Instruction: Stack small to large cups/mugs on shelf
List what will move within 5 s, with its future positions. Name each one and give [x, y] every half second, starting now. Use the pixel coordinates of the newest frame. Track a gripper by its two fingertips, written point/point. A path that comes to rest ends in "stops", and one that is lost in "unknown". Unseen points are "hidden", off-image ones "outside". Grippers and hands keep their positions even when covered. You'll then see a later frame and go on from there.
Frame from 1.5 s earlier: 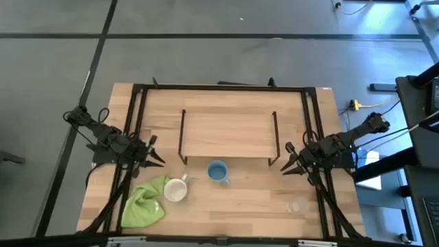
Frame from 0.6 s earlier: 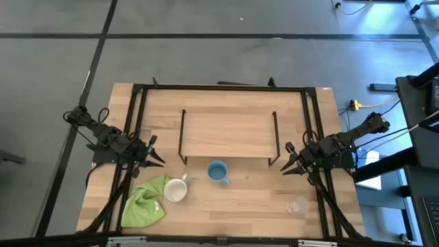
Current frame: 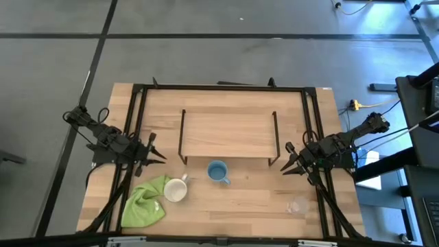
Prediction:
robot's left gripper: [167, 160]/[166, 163] [154, 146]/[152, 149] [150, 136]/[149, 140] [158, 140]/[157, 143] [165, 178]/[164, 181] [168, 174]/[168, 177] [169, 177]/[170, 181] [165, 171]/[167, 178] [167, 180]/[169, 186] [170, 179]/[172, 185] [167, 177]/[168, 183]

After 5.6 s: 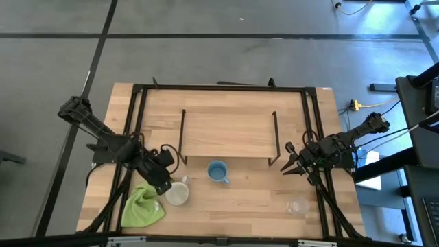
white and teal mug: [178, 192] [178, 192] [178, 192] [178, 192] [179, 194] [185, 189] [204, 164] [234, 146] [244, 135] [238, 127] [219, 132]
robot's left gripper: [170, 175]/[172, 180] [171, 179]/[173, 184] [171, 183]/[173, 188] [172, 183]/[174, 188] [176, 188]/[176, 189] [180, 183]/[180, 184] [200, 151]/[200, 152] [225, 136]/[225, 137] [248, 128]/[248, 129] [226, 118]/[226, 118] [212, 124]/[212, 125]

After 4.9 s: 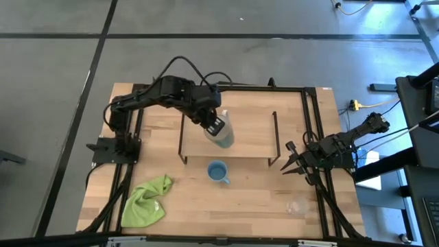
robot's left gripper: [212, 123]/[213, 123] [212, 124]/[213, 125] [215, 123]/[216, 124] [216, 121]/[216, 122] [216, 123]/[217, 124] [216, 125]/[217, 126] [216, 126]/[217, 128] [216, 124]/[217, 126] [215, 124]/[218, 126] [216, 123]/[219, 126] [209, 114]/[211, 119]
robot's right gripper: [282, 174]/[280, 171] [291, 159]/[289, 155] [313, 142]/[311, 138] [312, 143]/[311, 138] [311, 143]/[309, 139] [311, 144]/[309, 139] [309, 142]/[308, 138] [308, 140]/[307, 136] [308, 140]/[307, 136] [308, 140]/[307, 135] [315, 136]/[314, 131]

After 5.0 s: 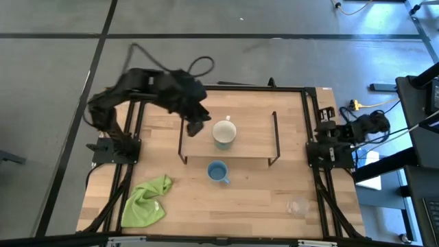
robot's left gripper: [208, 114]/[209, 118] [190, 110]/[192, 115] [191, 113]/[193, 118] [189, 118]/[189, 123] [185, 114]/[186, 119] [190, 110]/[190, 116] [193, 113]/[193, 118] [181, 103]/[181, 107] [178, 93]/[179, 97] [183, 92]/[184, 96] [184, 92]/[184, 96]
robot's right gripper: [313, 136]/[312, 131] [292, 128]/[292, 123] [318, 109]/[316, 104] [356, 103]/[351, 98] [326, 91]/[324, 86] [272, 106]/[273, 103] [253, 103]/[256, 98] [233, 110]/[237, 106] [234, 115]/[239, 112] [237, 129]/[242, 127] [233, 133]/[239, 131]

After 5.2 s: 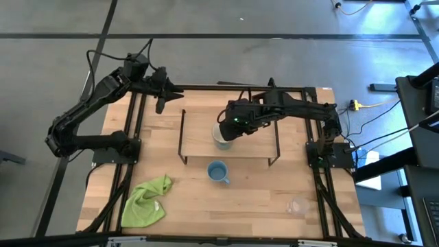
white and teal mug: [224, 134] [224, 134] [228, 135] [228, 136] [229, 133] [232, 130] [240, 132] [251, 130] [257, 132] [258, 130] [259, 126]
robot's right gripper: [232, 133]/[238, 132] [234, 133]/[240, 131] [237, 132]/[239, 131] [237, 131]/[239, 131] [238, 129]/[239, 129] [241, 125]/[242, 125] [249, 124]/[250, 124] [261, 128]/[262, 127] [266, 129]/[268, 129] [268, 126]/[269, 126] [268, 123]/[269, 122]

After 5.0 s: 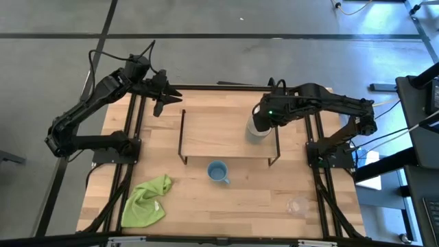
robot's left gripper: [182, 96]/[182, 100] [182, 96]/[182, 100] [182, 96]/[182, 100] [182, 96]/[182, 100] [183, 97]/[182, 101] [182, 97]/[182, 101] [182, 97]/[182, 101] [182, 97]/[182, 101] [182, 113]/[180, 117] [186, 152]/[183, 154] [189, 193]/[187, 196]
robot's right gripper: [268, 123]/[269, 122] [267, 125]/[268, 125] [265, 126]/[267, 126] [264, 127]/[266, 126] [264, 128]/[266, 127] [265, 130]/[267, 130] [263, 130]/[269, 128] [266, 114]/[271, 112] [280, 99]/[283, 96] [291, 125]/[294, 121] [297, 162]/[296, 157]

